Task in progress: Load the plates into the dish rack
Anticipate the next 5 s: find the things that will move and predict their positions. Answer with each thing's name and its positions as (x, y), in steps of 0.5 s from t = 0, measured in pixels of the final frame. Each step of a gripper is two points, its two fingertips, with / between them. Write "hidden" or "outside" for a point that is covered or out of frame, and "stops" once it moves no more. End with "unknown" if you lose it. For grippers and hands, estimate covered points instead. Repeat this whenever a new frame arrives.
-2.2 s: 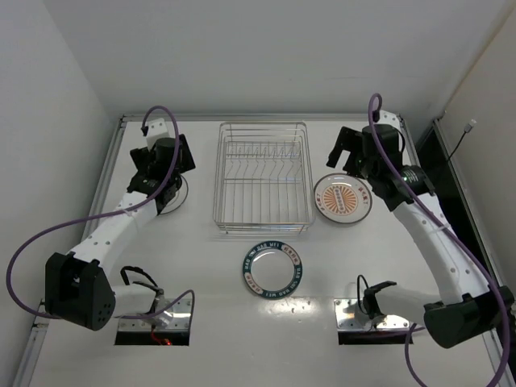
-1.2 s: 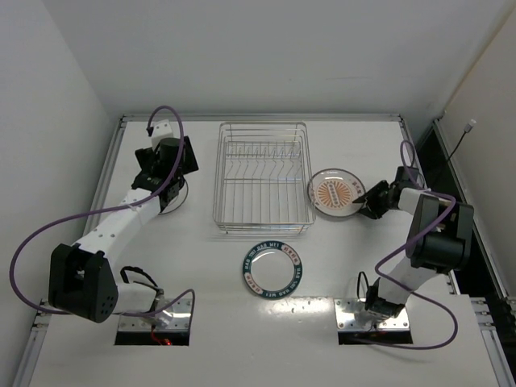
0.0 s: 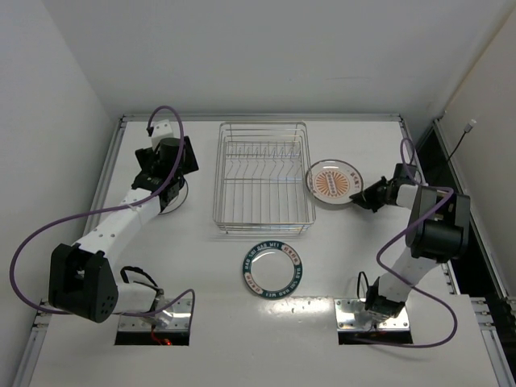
orange sunburst plate: (334, 182) (359, 158) (323, 140) (303, 146) (299, 146) (296, 149) (295, 151) (291, 149) (284, 148) stops
wire dish rack: (264, 177) (264, 177) (264, 177) (264, 177) (264, 177) (264, 177) (264, 177) (259, 175) (250, 173) stops
left gripper: (138, 151)/(187, 137) (138, 151)/(187, 137) (138, 151)/(187, 137) (138, 151)/(187, 137) (138, 151)/(187, 137) (138, 151)/(187, 138) (138, 152)/(188, 138) (139, 152)/(188, 138) (139, 152)/(188, 138) (151, 154)/(196, 145) (165, 157)/(205, 152)
right gripper: (350, 197)/(353, 201) (369, 172)/(372, 176) (325, 148)/(330, 150) (300, 145)/(306, 146) (309, 130)/(338, 131) (314, 190)/(339, 195) (303, 238)/(321, 247) (287, 249)/(301, 257) (278, 263)/(293, 267) (283, 259)/(302, 266) (290, 250)/(312, 261)

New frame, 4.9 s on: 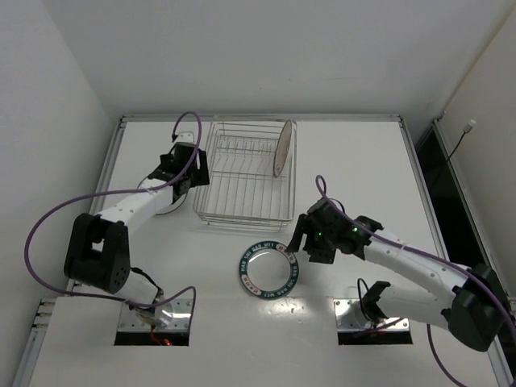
green-rimmed plate: (268, 269) (266, 268) (261, 266) (274, 275) (277, 206) (278, 126) (277, 130) (273, 146) (276, 150) (279, 149) (282, 150)
left gripper: (163, 156)/(203, 152) (165, 155)/(205, 151) (154, 148)/(199, 141) (146, 147)/(193, 138) (143, 147)/(191, 137) (141, 148)/(189, 137) (140, 148)/(189, 137) (139, 149)/(189, 137) (141, 157)/(185, 151) (157, 163)/(187, 169) (172, 165)/(186, 178)
right gripper: (288, 251)/(310, 261) (291, 254)/(307, 264) (284, 266)/(284, 274) (297, 274)/(295, 280) (287, 204)/(289, 207) (274, 124)/(281, 124) (273, 128)/(280, 128) (264, 148)/(271, 148) (259, 158)/(299, 151) (287, 179)/(333, 178) (295, 180)/(340, 181)

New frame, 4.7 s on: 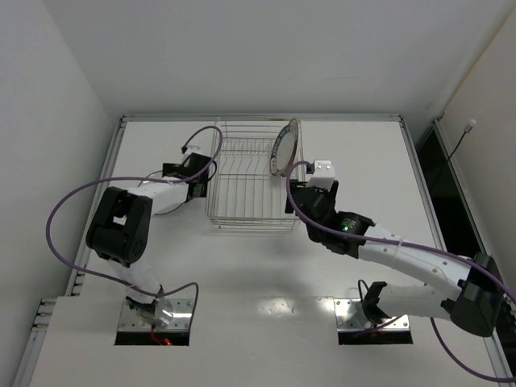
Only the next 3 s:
white plate with thin dark rim: (161, 192) (163, 192) (181, 155) (200, 118) (234, 101) (260, 123) (276, 139)
left gripper: (164, 165)/(188, 176) (176, 164)/(186, 179) (189, 142)/(198, 150) (201, 119)/(211, 121) (230, 110)/(239, 109) (257, 122)/(264, 120) (272, 131)/(278, 129)
right gripper: (290, 181)/(336, 181) (297, 179)/(343, 181) (304, 188)/(337, 201) (310, 198)/(330, 221) (315, 205)/(327, 233) stops

